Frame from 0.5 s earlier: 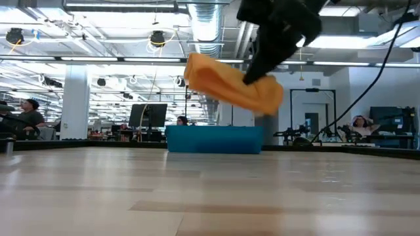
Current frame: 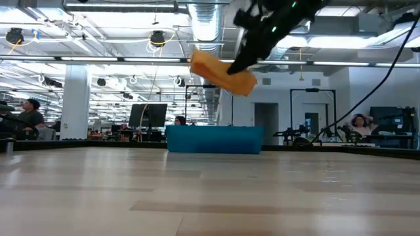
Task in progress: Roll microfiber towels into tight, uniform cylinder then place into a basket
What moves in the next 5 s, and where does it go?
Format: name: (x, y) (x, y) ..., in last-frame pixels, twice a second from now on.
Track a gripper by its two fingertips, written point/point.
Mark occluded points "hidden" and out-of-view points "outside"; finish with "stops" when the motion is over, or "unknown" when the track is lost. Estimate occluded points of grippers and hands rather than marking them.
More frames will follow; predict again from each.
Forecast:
rolled orange microfiber towel: (223, 73) (221, 100) (219, 128) hidden hidden hidden hidden hidden hidden hidden hidden
robot's left gripper: (84, 2)/(84, 1) (95, 14)/(95, 13) (92, 19)/(92, 19) (91, 19)/(91, 19) (90, 20)/(90, 19) (87, 20)/(87, 20) (110, 38)/(110, 37) (156, 42)/(156, 42) (129, 59)/(129, 58) (112, 44)/(112, 43) (109, 54)/(109, 54)
robot's right gripper: (230, 73)/(230, 73) (226, 106)/(226, 106) (223, 127)/(223, 127) (228, 137)/(229, 137) (228, 139)/(229, 138) (229, 138)/(233, 136) (234, 99)/(236, 100) (259, 72)/(259, 78) (287, 31)/(282, 44) (310, 8)/(300, 24) (332, 22)/(320, 36)

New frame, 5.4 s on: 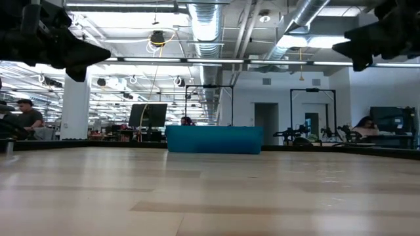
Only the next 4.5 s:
robot's right gripper: (345, 31)/(333, 44) (339, 49)/(327, 61) (338, 54)/(326, 66) stops

